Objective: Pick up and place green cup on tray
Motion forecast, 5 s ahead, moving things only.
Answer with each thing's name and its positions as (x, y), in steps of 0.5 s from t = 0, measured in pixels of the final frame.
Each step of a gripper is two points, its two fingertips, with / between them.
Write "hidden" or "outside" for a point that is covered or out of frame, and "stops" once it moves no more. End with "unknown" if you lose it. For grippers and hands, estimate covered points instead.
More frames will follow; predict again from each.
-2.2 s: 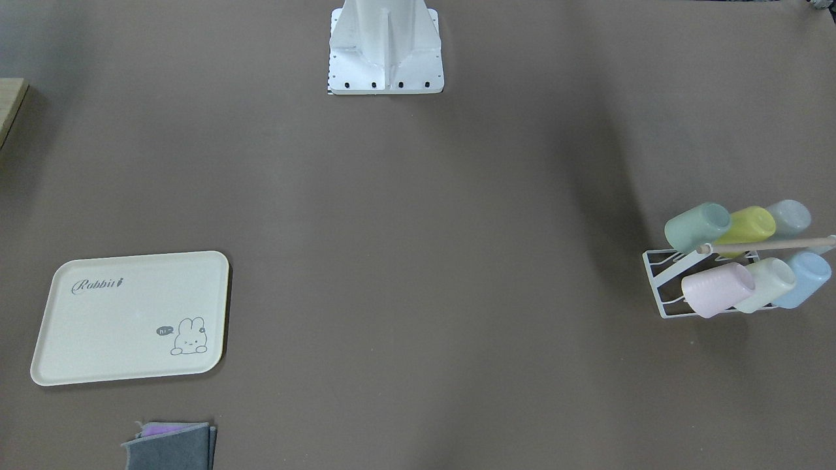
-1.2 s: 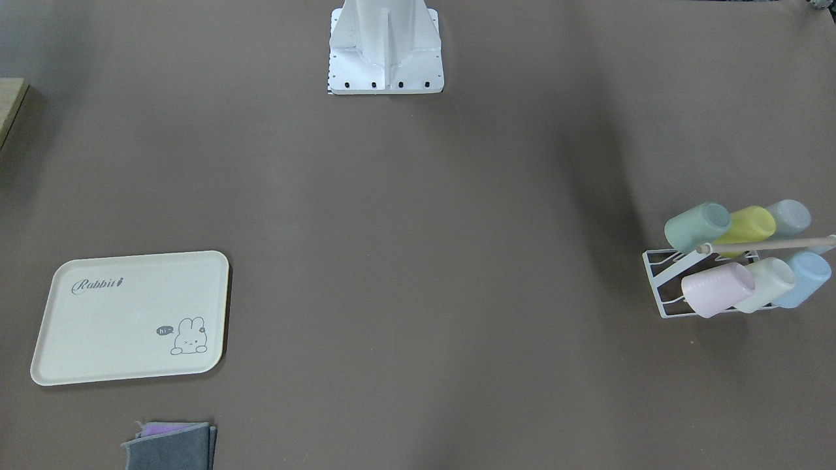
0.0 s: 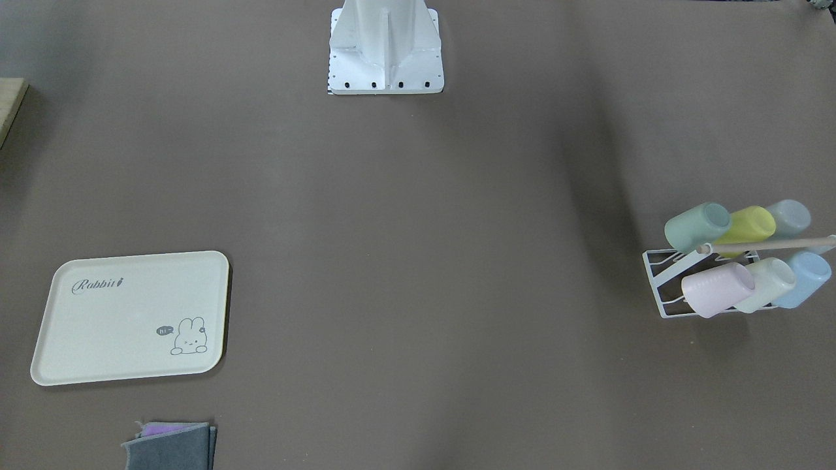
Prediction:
robot's left gripper: outside outside outside outside outside outside outside/(830, 85) outside/(814, 80) (832, 126)/(767, 110) (758, 147)/(707, 124) (719, 157)/(678, 131)
robot's right gripper: outside outside outside outside outside (42, 321)/outside (56, 319)/(9, 326) (53, 311)/(8, 318) (48, 301)/(7, 310) (51, 306)/(21, 312) (63, 310)/(37, 316)

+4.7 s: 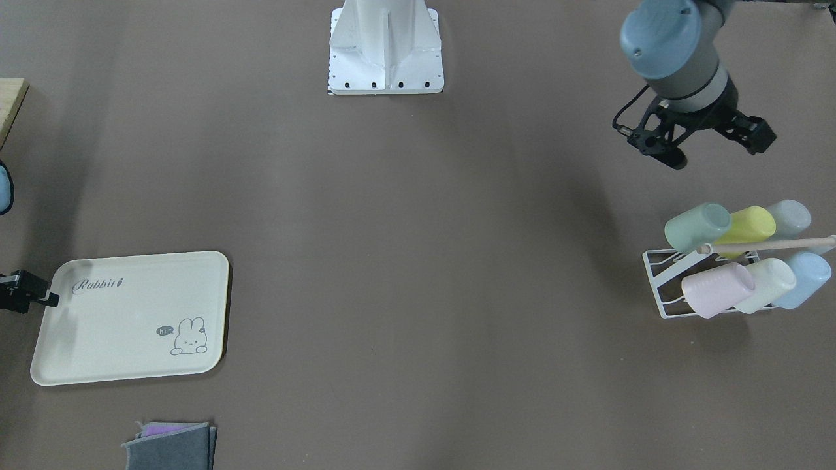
white rabbit tray: (132, 317) (135, 317) (140, 317) (146, 317) (152, 317) (158, 317) (163, 317) (211, 312) (306, 292) (383, 264) (402, 249)
robot's left gripper: (734, 148)/(688, 123) (710, 161)/(673, 134) (692, 166)/(664, 137) (694, 176)/(675, 148) (691, 207)/(691, 175) (695, 214)/(701, 180) (696, 212)/(700, 176) (688, 218)/(693, 183) (683, 220)/(689, 186) (685, 222)/(691, 188) (686, 228)/(693, 195)
robot's right gripper: (56, 308)/(28, 314) (64, 311)/(38, 317) (65, 316)/(57, 318) (66, 316)/(59, 318) (67, 316)/(60, 318) (68, 316)/(62, 317) (68, 316)/(66, 317) (112, 309)/(110, 309) (219, 292)/(217, 292) (317, 248)/(315, 248) (323, 243)/(321, 244)

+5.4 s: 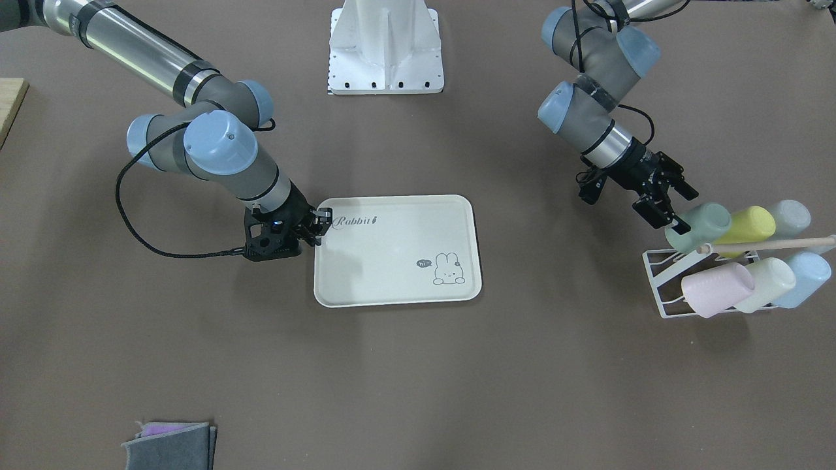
green cup: (698, 227) (698, 227) (700, 227) (703, 227) (706, 227) (720, 232) stops
robot's left gripper: (688, 231)/(695, 199) (689, 233)/(697, 201) (690, 236)/(697, 205) (690, 236)/(698, 205) (693, 237)/(701, 207) (705, 231)/(707, 220) (707, 226)/(708, 225) (700, 239)/(706, 217) (698, 243)/(706, 212) (709, 245)/(715, 214) (722, 251)/(726, 219)
robot's right gripper: (320, 244)/(315, 245) (286, 262)/(259, 265) (131, 285)/(72, 295) outside outside outside outside outside outside stops

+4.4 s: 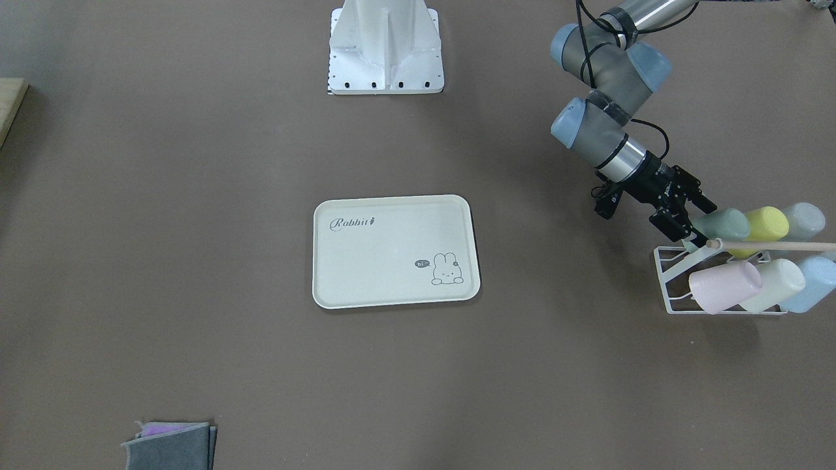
green cup: (717, 234) (718, 234) (718, 235) (718, 235) (715, 237) (711, 239) (713, 238) (720, 234) (728, 230) (737, 220) (740, 202)
robot's left gripper: (706, 244)/(713, 213) (721, 251)/(725, 219) (723, 253)/(728, 220) (725, 255)/(730, 226) (725, 255)/(730, 231) (716, 259)/(723, 235) (712, 258)/(721, 234) (721, 255)/(731, 230) (731, 251)/(742, 226) (741, 240)/(752, 215) (746, 230)/(759, 205)

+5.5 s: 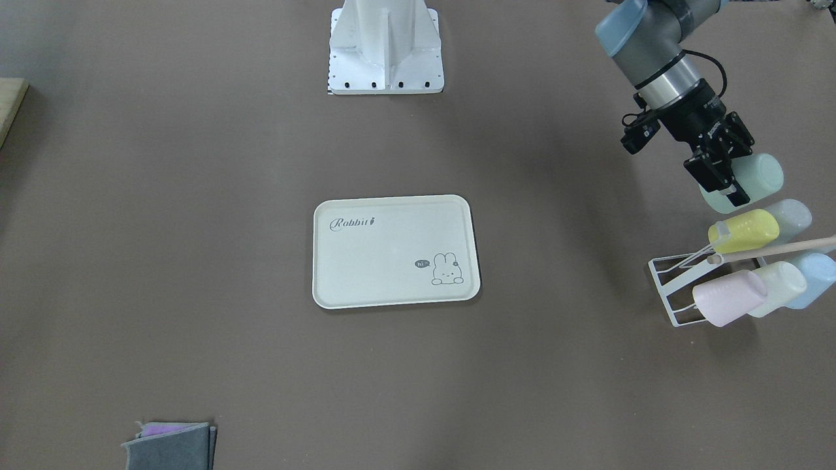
green cup: (742, 183) (682, 180) (622, 177) (562, 174) (516, 170) (464, 171) (394, 185) (382, 192) (385, 210) (390, 230) (396, 250)
robot's left gripper: (747, 207)/(760, 183) (713, 201)/(721, 185) (648, 208)/(641, 200) (575, 196)/(559, 189) (538, 181)/(515, 171) (472, 197)/(445, 182) (409, 208)/(383, 189) (391, 218)/(365, 197) (396, 228)/(369, 206) (412, 254)/(383, 233) (407, 274)/(377, 253)

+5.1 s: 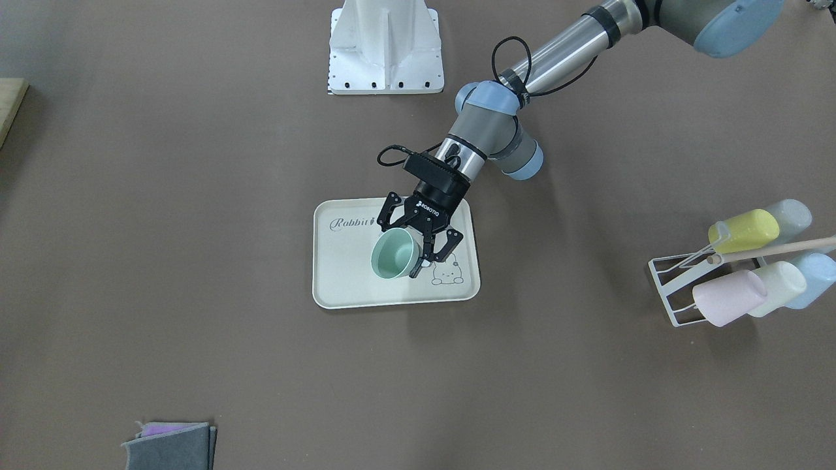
green cup: (397, 253) (402, 259) (396, 253) (391, 247) (387, 242) (386, 240) (392, 242) (398, 241) stops
robot's left gripper: (408, 276)/(378, 256) (414, 282)/(385, 263) (407, 274)/(380, 255) (389, 263)/(363, 242) (390, 261)/(365, 239) (396, 264)/(370, 242) (397, 265)/(371, 243) (404, 264)/(369, 234) (405, 257)/(370, 227) (408, 242)/(372, 210) (407, 240)/(366, 203)

